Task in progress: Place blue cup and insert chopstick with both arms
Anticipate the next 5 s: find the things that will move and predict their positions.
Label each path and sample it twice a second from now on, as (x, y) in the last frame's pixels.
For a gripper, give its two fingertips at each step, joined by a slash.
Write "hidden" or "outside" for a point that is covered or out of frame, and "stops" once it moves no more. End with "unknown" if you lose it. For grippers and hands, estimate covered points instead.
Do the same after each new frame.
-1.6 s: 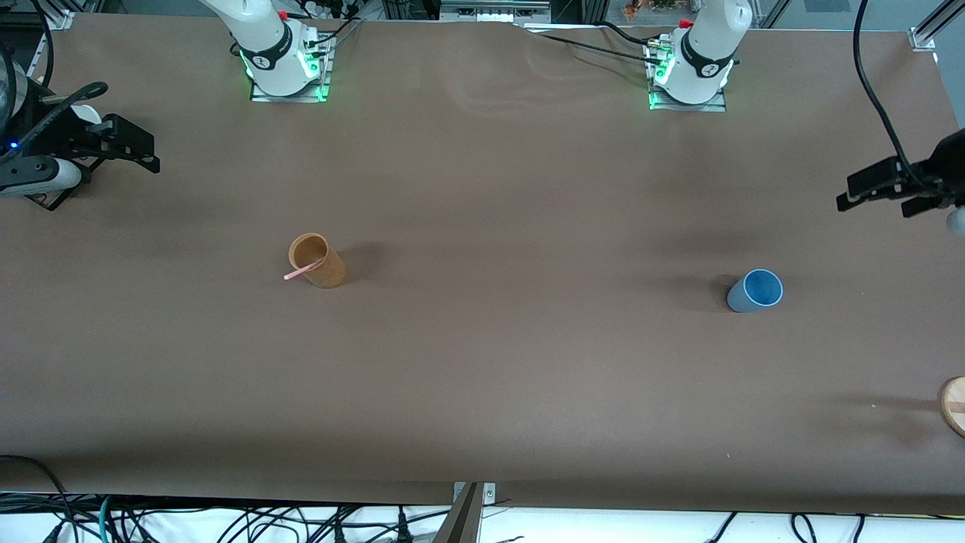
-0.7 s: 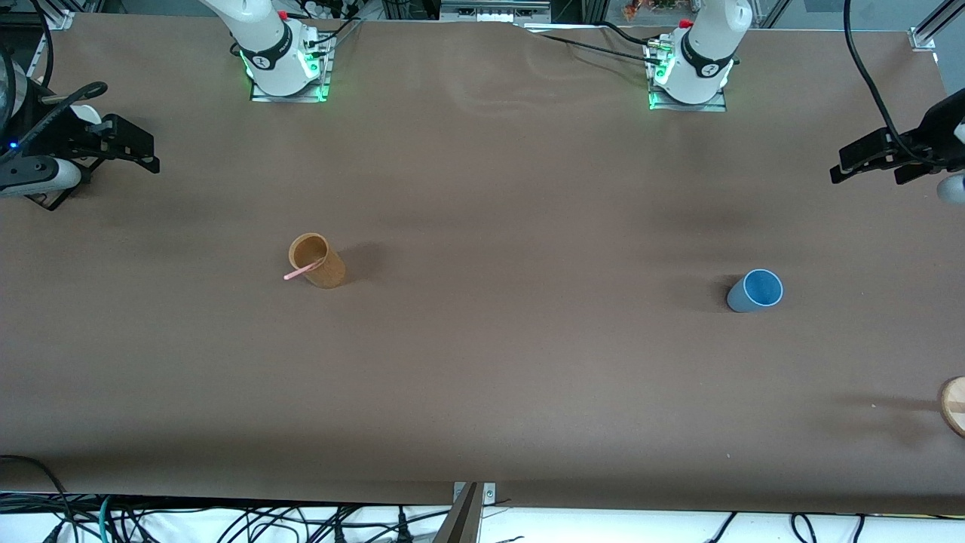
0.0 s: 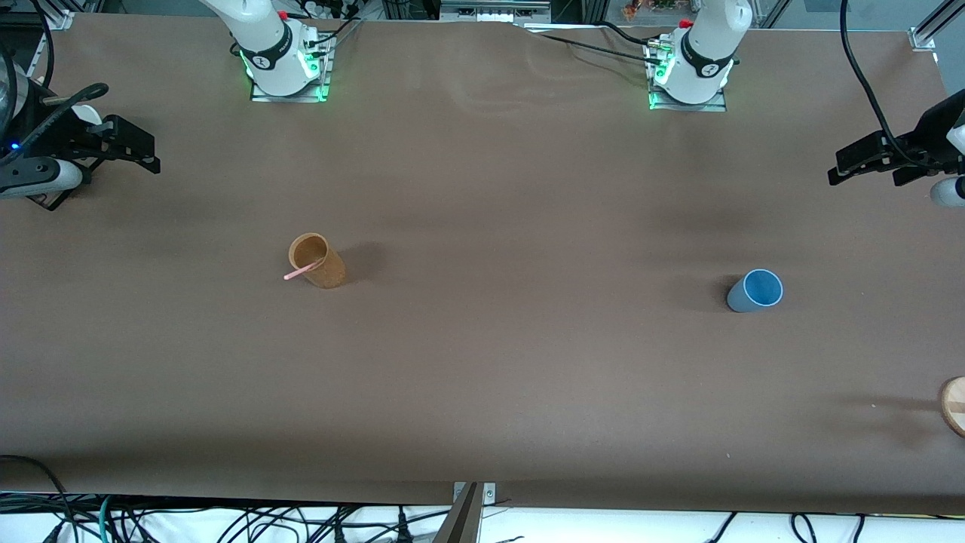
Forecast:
pink chopstick: (305, 270) (305, 270) (305, 270) (305, 270) (305, 270) (305, 270) (305, 270) (305, 270) (304, 270) (298, 267) (279, 252)
robot's left gripper: (832, 178)/(892, 179) (837, 178)/(898, 179) (836, 179)/(897, 180) (836, 179)/(897, 180) (835, 179)/(896, 181) (830, 185)/(890, 186) (808, 233)/(863, 233) (774, 283)/(823, 282) (739, 303)/(783, 303) (735, 303)/(779, 305) (728, 298)/(772, 300)
robot's right gripper: (93, 178)/(156, 168) (94, 178)/(157, 169) (95, 178)/(158, 169) (96, 178)/(159, 169) (99, 179)/(162, 170) (160, 226)/(216, 214) (249, 268)/(298, 256) (270, 281)/(314, 270) (284, 272)/(310, 267) (293, 270)/(297, 270) (260, 254)/(265, 253)

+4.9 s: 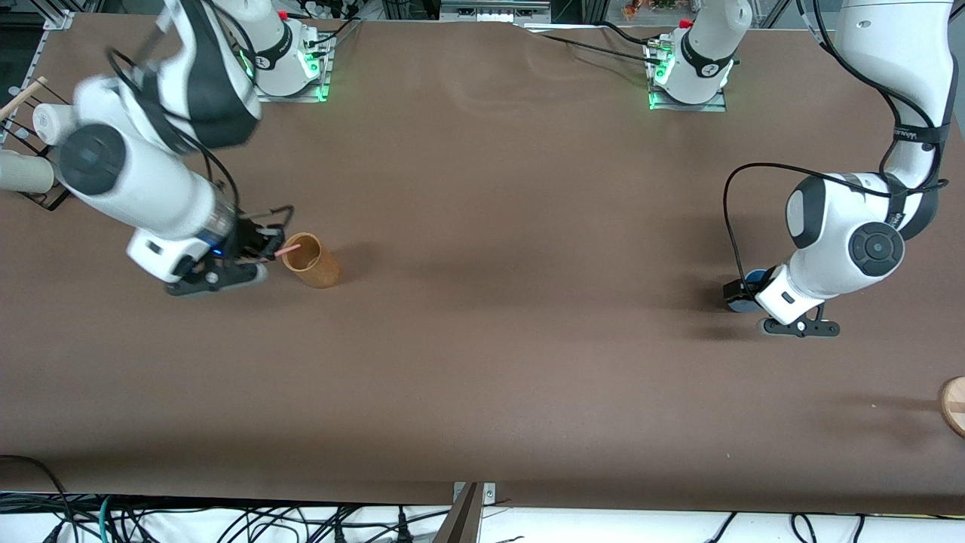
blue cup: (751, 291) (749, 289) (747, 287) (746, 287) (745, 287) (745, 287) (745, 287) (740, 288) (710, 284) (594, 260) (507, 249)
pink chopstick: (280, 253) (267, 239) (254, 224) (254, 219) stops
robot's left gripper: (730, 298)/(773, 300) (730, 297)/(765, 299) (731, 293)/(765, 295) (731, 290)/(767, 292) (726, 283)/(762, 285) (720, 279)/(756, 281) (722, 281)/(742, 282) (732, 283)/(734, 283) (696, 283)/(699, 283) (564, 255)/(566, 255) (485, 248)/(487, 248)
robot's right gripper: (266, 257)/(270, 256) (232, 228)/(237, 227) (231, 223)/(236, 222) (242, 220)/(247, 219) stops

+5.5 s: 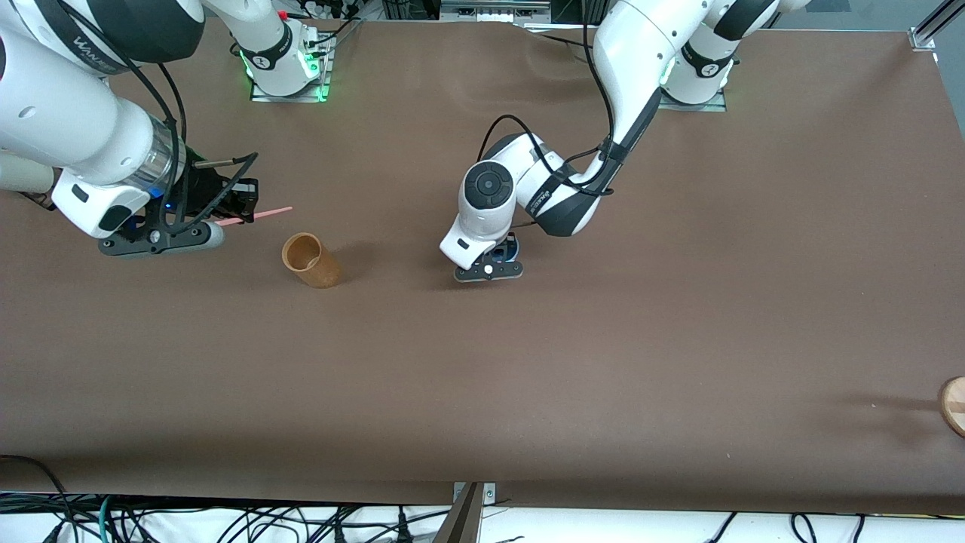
pink chopstick: (255, 216) (291, 217) (383, 231) (404, 234) (475, 251) (492, 256) stops
robot's left gripper: (479, 253)/(482, 253) (470, 260)/(494, 257) (455, 257)/(496, 251) (514, 272)/(561, 274) (671, 274)/(725, 279) (818, 229)/(880, 228) (821, 205)/(882, 208) (819, 205)/(879, 209) (832, 206)/(892, 209) stops
robot's right gripper: (244, 218)/(249, 217) (277, 217)/(282, 216) (379, 233)/(384, 233) (399, 235)/(404, 234) (465, 250)/(470, 250) (485, 256)/(489, 256) (481, 255)/(485, 255) (475, 246)/(485, 247) (440, 252)/(486, 256) (334, 249)/(389, 255) (183, 205)/(242, 205)

